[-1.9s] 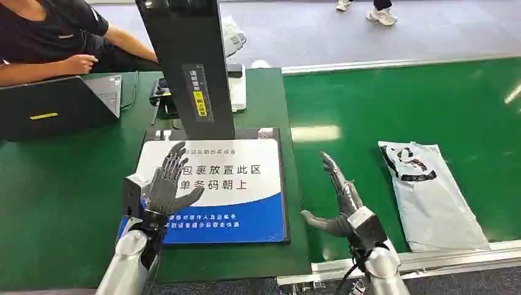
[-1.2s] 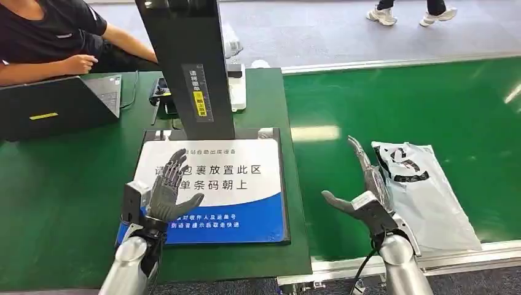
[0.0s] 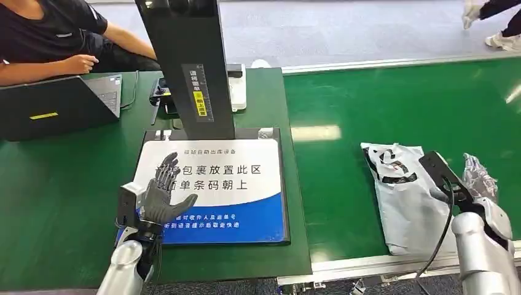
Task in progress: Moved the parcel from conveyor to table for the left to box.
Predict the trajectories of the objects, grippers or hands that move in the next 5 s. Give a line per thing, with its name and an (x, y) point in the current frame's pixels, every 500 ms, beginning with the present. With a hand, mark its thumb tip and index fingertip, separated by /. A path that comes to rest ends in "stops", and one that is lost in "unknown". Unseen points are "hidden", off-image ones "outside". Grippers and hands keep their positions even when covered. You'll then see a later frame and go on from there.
white SF plastic parcel: (411, 200) (402, 201) (392, 204) (387, 205) (385, 202) (382, 199) (379, 188) (379, 176) (387, 159) (390, 141) (355, 106)
left robot hand: (196, 196)/(177, 152) (195, 193)/(174, 152) (196, 193)/(175, 151) (196, 193)/(176, 150) (196, 192)/(176, 150) (196, 192)/(175, 150) (197, 194)/(177, 153) (198, 198)/(179, 157) (199, 202)/(179, 159) (199, 202)/(179, 160) (176, 185)/(147, 140)
right robot hand: (431, 192)/(466, 155) (404, 223)/(426, 196) (393, 227)/(412, 199) (389, 228)/(406, 201) (390, 220)/(401, 199) (389, 213)/(397, 196) (390, 200)/(395, 182) (393, 189)/(396, 168) (403, 178)/(407, 153) (411, 166)/(418, 138) (381, 127)/(380, 99)

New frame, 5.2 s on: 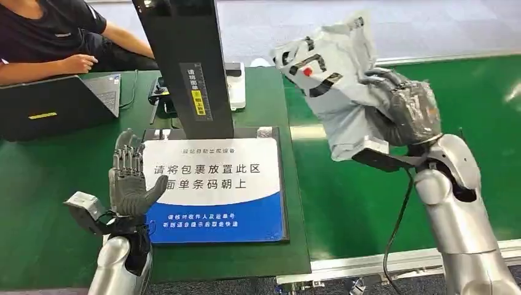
white SF plastic parcel: (338, 88) (251, 171) (265, 193) stops
left robot hand: (164, 177)/(130, 130) (153, 167)/(108, 122) (141, 165)/(93, 123) (141, 164)/(93, 122) (142, 163)/(94, 122) (144, 164)/(96, 123) (149, 170)/(103, 130) (148, 174)/(103, 133) (149, 172)/(103, 131) stops
right robot hand: (366, 108)/(361, 79) (283, 129)/(270, 113) (253, 147)/(239, 133) (246, 157)/(229, 134) (238, 168)/(218, 135) (238, 180)/(223, 136) (271, 196)/(286, 139) (300, 207)/(331, 158) (304, 217)/(327, 171) (309, 228)/(322, 184) (311, 234)/(318, 193)

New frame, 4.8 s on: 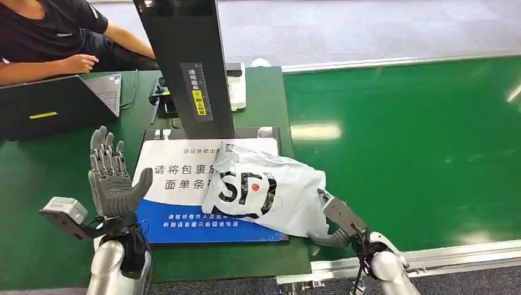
white SF plastic parcel: (265, 193) (267, 191) (269, 189) (273, 191) (278, 199) (286, 208) (306, 204) (326, 190) (326, 190) (308, 199) (291, 198)
left robot hand: (149, 169)/(103, 127) (151, 169)/(107, 129) (154, 169)/(110, 130) (156, 170)/(113, 131) (156, 170)/(114, 131) (156, 172)/(114, 134) (155, 177)/(114, 139) (155, 178)/(114, 141) (154, 178)/(113, 141) (155, 172)/(114, 133) (158, 167)/(116, 127)
right robot hand: (311, 235)/(319, 192) (310, 233)/(317, 195) (310, 232)/(315, 198) (315, 229)/(319, 204) (320, 232)/(324, 212) (331, 228)/(335, 211) (356, 204)/(361, 184) (379, 179)/(380, 156) (379, 177)/(378, 153) (343, 182)/(338, 160) (311, 177)/(301, 154)

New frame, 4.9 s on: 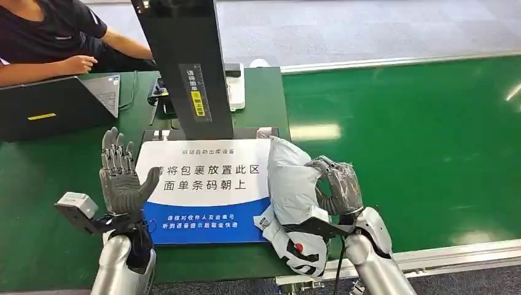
white SF plastic parcel: (295, 205) (274, 166) (260, 143) (237, 157) (219, 168) (223, 176) (213, 202) (208, 213) stops
left robot hand: (156, 168)/(115, 128) (163, 163)/(122, 121) (167, 160)/(127, 117) (167, 159)/(127, 116) (167, 158)/(127, 116) (168, 159)/(128, 117) (169, 160)/(129, 118) (165, 164)/(126, 124) (161, 167)/(122, 129) (158, 170)/(120, 132) (156, 182)/(118, 143)
right robot hand: (316, 187)/(306, 165) (290, 136)/(279, 114) (274, 105)/(259, 83) (252, 112)/(235, 92) (222, 123)/(205, 105) (227, 138)/(214, 119) (241, 160)/(233, 145) (254, 170)/(259, 137) (269, 163)/(293, 109) (296, 155)/(330, 102) (326, 186)/(349, 142)

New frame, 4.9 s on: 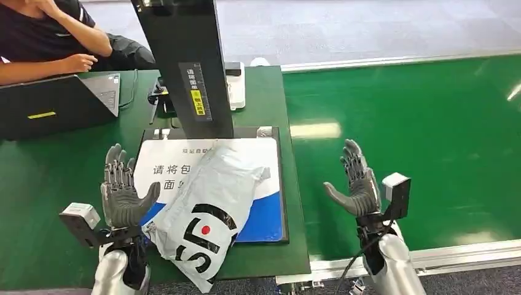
white SF plastic parcel: (208, 213) (208, 213) (208, 213) (208, 213) (208, 213) (208, 213) (208, 212) (209, 212) (208, 209) (205, 199) (206, 196)
left robot hand: (156, 183)/(119, 144) (155, 182)/(113, 140) (154, 181)/(108, 136) (153, 181)/(103, 131) (175, 193)/(138, 132) (197, 205)/(173, 132) (202, 208)/(186, 143) (203, 209)/(195, 157) (202, 208)/(198, 168) (197, 200)/(187, 163) (200, 197)/(193, 167)
right robot hand: (326, 184)/(348, 140) (329, 194)/(355, 148) (332, 204)/(362, 155) (335, 214)/(370, 163) (340, 213)/(376, 163) (344, 212)/(382, 162) (345, 210)/(384, 162) (346, 208)/(385, 161) (346, 206)/(385, 161) stops
human hand on the right: (27, 2)/(32, 0) (39, 27)/(49, 27) (51, 51)/(66, 55) (64, 75)/(83, 82) (46, 45)/(55, 45) (29, 14)/(28, 8) (25, 7)/(23, 1) (24, 5)/(24, 0) (23, 5)/(24, 0) (25, 7)/(25, 0) (30, 9)/(29, 0)

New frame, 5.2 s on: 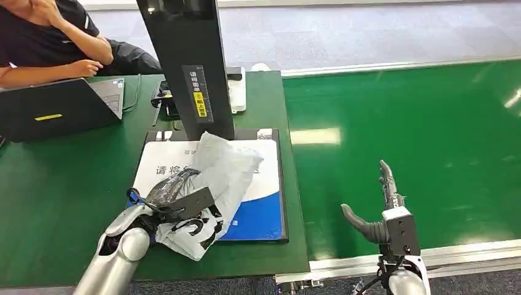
white SF plastic parcel: (207, 194) (201, 192) (200, 191) (198, 187) (177, 167) (120, 157) (47, 163) (22, 173) (6, 201) (1, 201) (4, 174)
left robot hand: (201, 196)/(196, 170) (199, 192)/(190, 174) (199, 193)/(191, 176) (195, 190)/(188, 172) (170, 171)/(160, 150) (111, 163)/(96, 142) (44, 165)/(20, 149) (20, 173)/(6, 160) outside outside outside
right robot hand: (342, 205)/(382, 161) (342, 205)/(381, 161) (341, 205)/(380, 161) (341, 206)/(381, 162) (342, 210)/(381, 165) (343, 215)/(382, 171) (347, 218)/(386, 175) (346, 219)/(384, 176) (344, 219)/(382, 176) stops
human hand on the left: (94, 62)/(103, 66) (93, 61)/(101, 65) (93, 61)/(101, 65) (92, 60)/(101, 65) (89, 59)/(97, 63) (87, 58)/(96, 63) (90, 59)/(98, 63) (87, 59)/(97, 63) stops
human hand on the right: (32, 10)/(31, 1) (30, 8)/(29, 0) (31, 8)/(30, 0) (32, 8)/(34, 0) (37, 10)/(42, 8) (77, 46)/(80, 49) outside (88, 64)/(78, 71) (85, 68)/(80, 77) (81, 71)/(80, 82) (81, 72)/(80, 82)

